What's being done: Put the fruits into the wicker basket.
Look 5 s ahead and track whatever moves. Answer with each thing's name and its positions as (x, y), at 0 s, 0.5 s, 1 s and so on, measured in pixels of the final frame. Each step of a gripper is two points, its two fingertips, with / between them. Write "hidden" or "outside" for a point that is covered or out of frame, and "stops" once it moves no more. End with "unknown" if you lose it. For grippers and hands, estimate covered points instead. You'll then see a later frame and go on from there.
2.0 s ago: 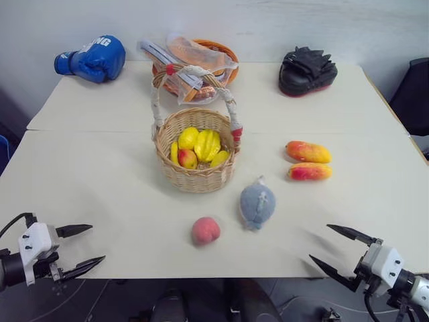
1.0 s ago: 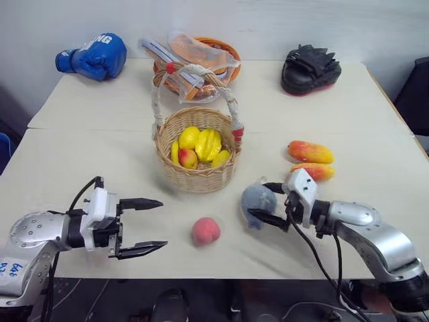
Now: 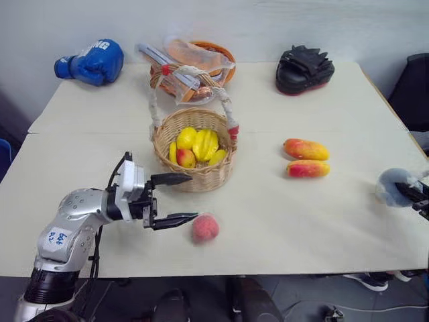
blue plush toy: (397, 187) (389, 182) (392, 185) (395, 188) (397, 191) (397, 191) (397, 191) (397, 191) (392, 185) (390, 184) (388, 182)
pink peach: (206, 231) (202, 231) (204, 231) (206, 231) (208, 231) (199, 184) (206, 148) (205, 158) (200, 162) stops
red and yellow mango: (308, 169) (303, 167) (306, 168) (309, 170) (311, 171) (311, 171) (311, 171) (311, 170) (306, 167) (303, 164) (300, 164)
left gripper: (193, 178)/(199, 214) (171, 178)/(180, 211) (187, 191)/(192, 225) (203, 204)/(204, 240) (215, 215)/(212, 251) (196, 169)/(205, 192) (191, 119)/(212, 141) (145, 166)/(154, 195) (137, 176)/(144, 210) (154, 169)/(163, 203) (168, 162)/(178, 197)
right gripper: (400, 180)/(394, 183) (418, 167)/(389, 189) (369, 177)/(349, 205) (321, 188)/(308, 221) (284, 196)/(275, 233) (295, 174)/(276, 209) (312, 127)/(282, 156) (348, 179)/(323, 207) (346, 184)/(327, 212) (324, 166)/(312, 192) (306, 154)/(300, 174)

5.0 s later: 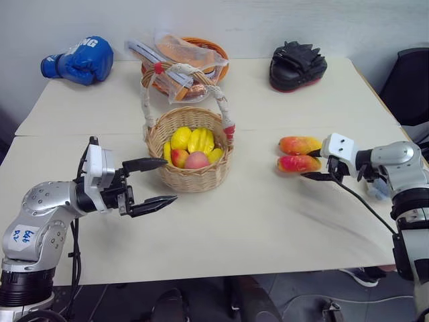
blue plush toy: (388, 182) (388, 182) (388, 182) (390, 183) (397, 188) (396, 188) (392, 185) (389, 182) stops
pink peach: (197, 162) (197, 162) (199, 161) (202, 161) (208, 161) (208, 162) (204, 162) stops
red and yellow mango: (300, 164) (273, 164) (189, 121) (173, 146) (176, 151) (175, 152) (171, 152) (168, 153) (169, 153) stops
orange and yellow mango: (301, 146) (301, 146) hidden (302, 146) (308, 148) (308, 147) (304, 145) (300, 142) (252, 136) (192, 127) (181, 133)
wicker basket with handle: (189, 137) (189, 137) (189, 135) (191, 133) (199, 136) (198, 136) (193, 137) (188, 137) stops
left gripper: (168, 162)/(178, 197) (158, 168)/(169, 202) (131, 164)/(146, 194) (136, 159)/(152, 189) (148, 161)/(162, 193) (157, 159)/(169, 193) (162, 158)/(173, 191) (166, 156)/(178, 188) (147, 159)/(162, 188) (123, 162)/(141, 188) (122, 159)/(141, 186)
right gripper: (306, 154)/(300, 174) (282, 158)/(278, 173) (209, 121)/(195, 135) (220, 129)/(198, 146) (310, 168)/(290, 191) (346, 175)/(323, 193) (327, 156)/(311, 172) (309, 136)/(298, 150) (265, 129)/(251, 145) (209, 119)/(191, 138) (198, 115)/(182, 138)

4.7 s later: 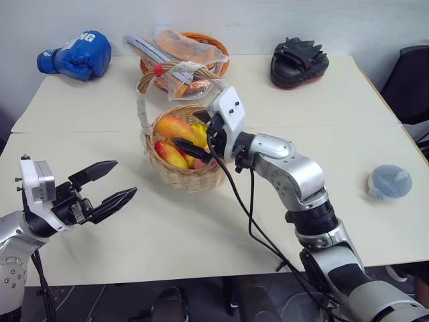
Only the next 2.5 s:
pink peach: (204, 161) (204, 161) (204, 161) (227, 150) (290, 138) (323, 135)
red and yellow mango: (171, 155) (170, 156) (168, 156) (194, 134) (268, 114) (313, 111)
orange and yellow mango: (181, 131) (182, 134) (182, 136) (216, 120) (295, 110) (338, 115)
wicker basket with handle: (187, 135) (187, 135) (187, 136) (224, 118) (300, 109) (339, 114)
left gripper: (118, 162)/(137, 188) (125, 156)/(143, 184) (131, 151)/(148, 181) (142, 151)/(157, 180) (159, 153)/(171, 181) (156, 156)/(170, 184)
right gripper: (192, 113)/(171, 140) (202, 116)/(189, 137) (212, 118)/(207, 134) (256, 110)/(252, 118) (330, 109)/(324, 113) (387, 124)/(365, 138)

